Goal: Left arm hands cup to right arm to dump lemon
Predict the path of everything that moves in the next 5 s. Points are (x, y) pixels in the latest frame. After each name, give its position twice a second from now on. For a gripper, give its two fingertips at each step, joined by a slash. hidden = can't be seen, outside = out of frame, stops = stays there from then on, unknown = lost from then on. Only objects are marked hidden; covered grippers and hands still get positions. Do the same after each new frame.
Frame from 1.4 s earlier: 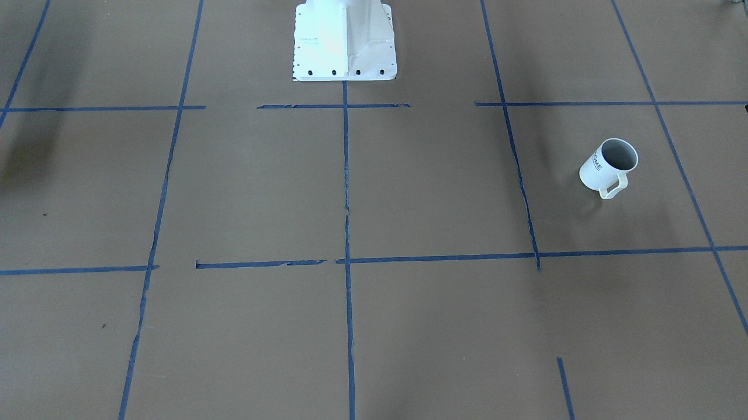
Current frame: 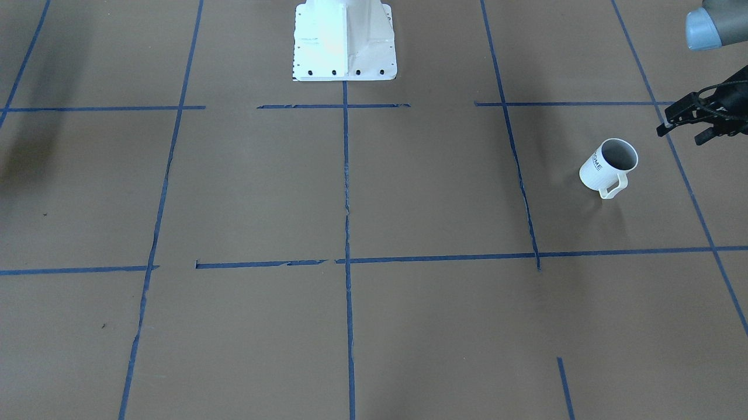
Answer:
white mug: (609, 167) (609, 167) (602, 163) (581, 153) (559, 143) (516, 133) (455, 125) (394, 116) (374, 106) (355, 95) (342, 87)
robot's left gripper: (697, 142)/(661, 134) (664, 156)/(628, 153) (639, 168)/(612, 166) (621, 160)/(619, 160) (596, 141)/(594, 141) (520, 132)/(519, 132) (430, 120)/(428, 121) (410, 109)/(408, 110) (397, 103)/(396, 104) (370, 86)/(369, 87) (355, 77)/(353, 78)
robot's right gripper: outside outside outside outside outside (31, 123)/outside (187, 148)/(147, 172) (296, 118)/(258, 143) (338, 90)/(300, 113) (347, 87)/(309, 107) (350, 85)/(313, 105)

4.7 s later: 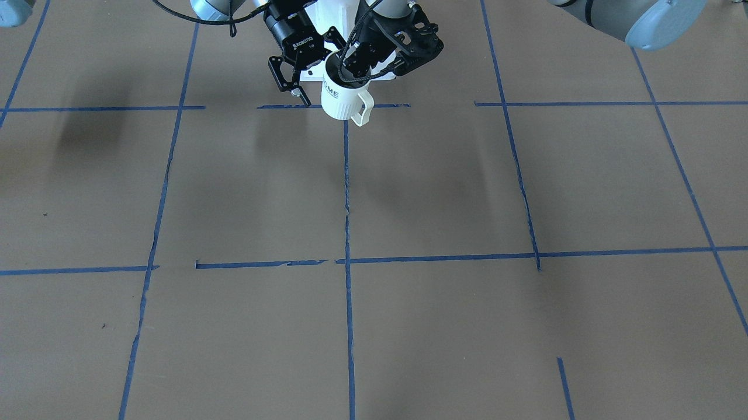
white mug: (346, 90) (338, 85) (333, 82) (327, 80) (314, 81) (283, 89) (199, 113) (122, 122) (44, 131) hidden hidden
robot's left gripper: (361, 80)/(360, 81) (352, 74)/(350, 75) (346, 73)/(344, 74) (347, 69)/(329, 77) (367, 55)/(328, 68) (407, 51)/(370, 63) (417, 54)/(381, 67) (418, 56)/(383, 70) (420, 58)/(384, 72) (412, 60)/(377, 73) (412, 61)/(376, 73)
robot's right gripper: (349, 86)/(312, 106) (349, 86)/(313, 105) (348, 86)/(313, 105) (345, 89)/(313, 105) (342, 89)/(309, 104) (312, 104)/(275, 115) (220, 131)/(178, 139) (121, 129)/(82, 141) (49, 143)/(22, 157) outside outside

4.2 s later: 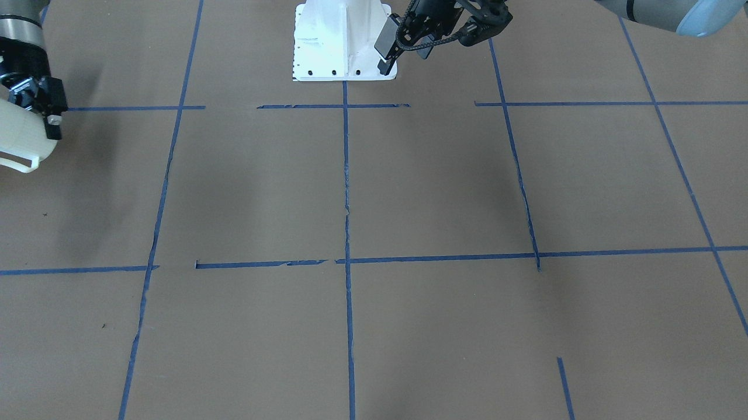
robot's right gripper: (17, 150)/outside outside outside outside outside outside outside outside outside outside outside

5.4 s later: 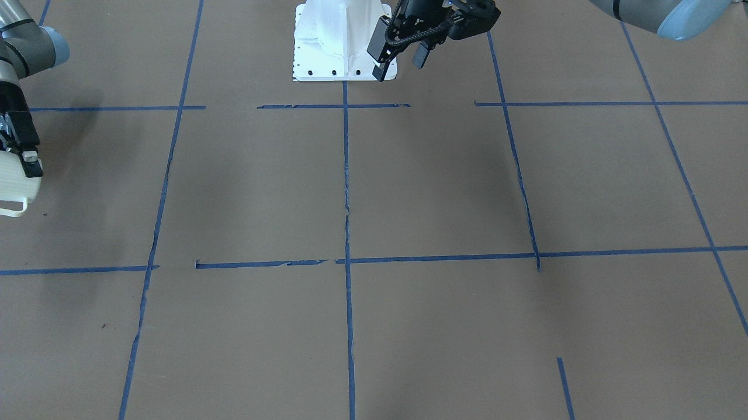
white mug: (5, 181) (90, 184) (173, 165) (253, 130) (287, 115) (295, 111) (304, 107) (306, 105) (308, 104) (309, 99) (312, 88)
robot's left gripper: (416, 68)/(379, 79) (412, 67)/(374, 76) (398, 61)/(356, 64) (373, 67)/(328, 70) (359, 82)/(313, 87) (349, 88)/(303, 95) (347, 87)/(305, 93) (341, 91)/(311, 96) (339, 92)/(313, 96) (331, 94)/(323, 96) (331, 90)/(328, 90)
robot's right gripper: (33, 180)/(20, 198) (128, 194)/(92, 213) (234, 168)/(193, 185) (307, 133)/(268, 144) (323, 122)/(285, 131) (327, 120)/(289, 129) (326, 120)/(288, 128) (327, 119)/(289, 127) (330, 117)/(292, 125) stops

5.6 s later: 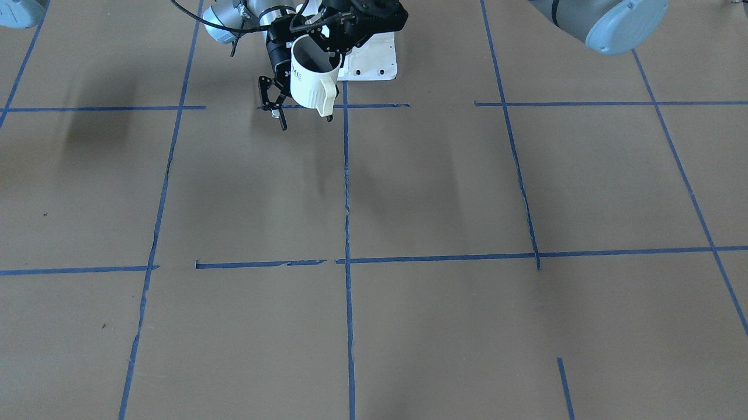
white mug: (314, 75) (384, 83) (453, 91) (508, 106) (547, 128) (587, 150) (611, 162) stops
robot's left gripper: (343, 60)/(341, 60) (403, 59)/(401, 60) (477, 78)/(474, 78) (538, 97)/(536, 97) (593, 119)/(591, 119) (623, 157)/(621, 157) (636, 159)/(633, 159) (640, 158)/(636, 158) (680, 146)/(653, 144) outside/(724, 124) outside
robot's right gripper: (328, 123)/(286, 131) (311, 131)/(268, 137) (282, 162)/(238, 170) (241, 205)/(194, 217) (172, 220)/(121, 235) (112, 197)/(59, 210) (100, 177)/(46, 189) (97, 170)/(44, 183) (53, 154)/(1, 165) outside outside

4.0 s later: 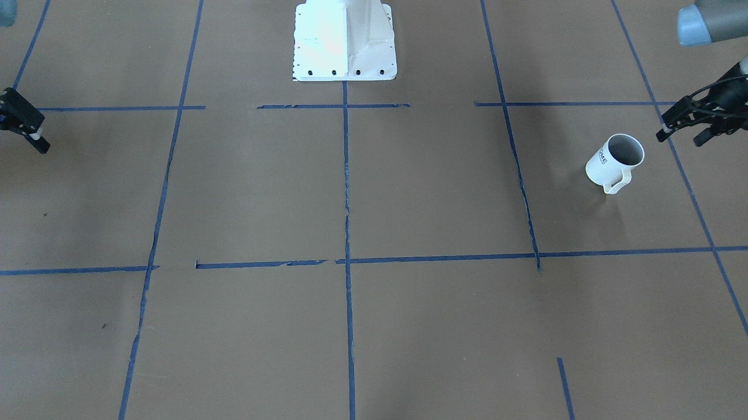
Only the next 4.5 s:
robot's left gripper: (690, 145)/(660, 141) outside/(732, 121) outside outside outside outside outside outside outside outside
robot's right gripper: (45, 152)/outside outside outside outside outside outside stops

